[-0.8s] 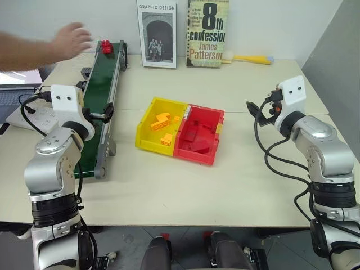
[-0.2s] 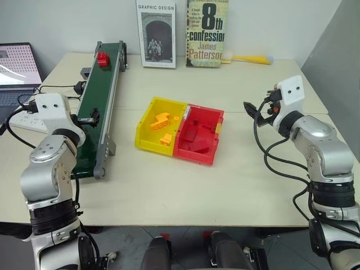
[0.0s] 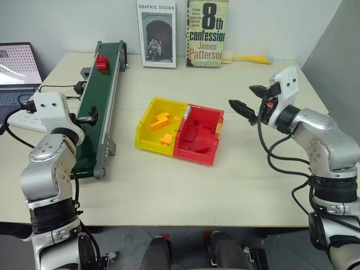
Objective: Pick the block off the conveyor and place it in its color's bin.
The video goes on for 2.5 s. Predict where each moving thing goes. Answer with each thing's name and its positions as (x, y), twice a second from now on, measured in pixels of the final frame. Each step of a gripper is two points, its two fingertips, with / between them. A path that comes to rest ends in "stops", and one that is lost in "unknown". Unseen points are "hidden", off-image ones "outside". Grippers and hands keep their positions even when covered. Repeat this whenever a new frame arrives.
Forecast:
red block: (102, 63) (100, 74) (96, 88) (92, 103) (87, 121) (100, 114)
left gripper: (94, 107)/(64, 107) (95, 108)/(65, 107) (97, 109)/(68, 108) (97, 110)/(69, 109) (95, 116)/(75, 116) (106, 102)/(90, 102)
right gripper: (229, 101)/(249, 87) (206, 123)/(214, 98) (205, 123)/(213, 98) (205, 122)/(213, 97) (204, 120)/(213, 95) (212, 119)/(225, 93)

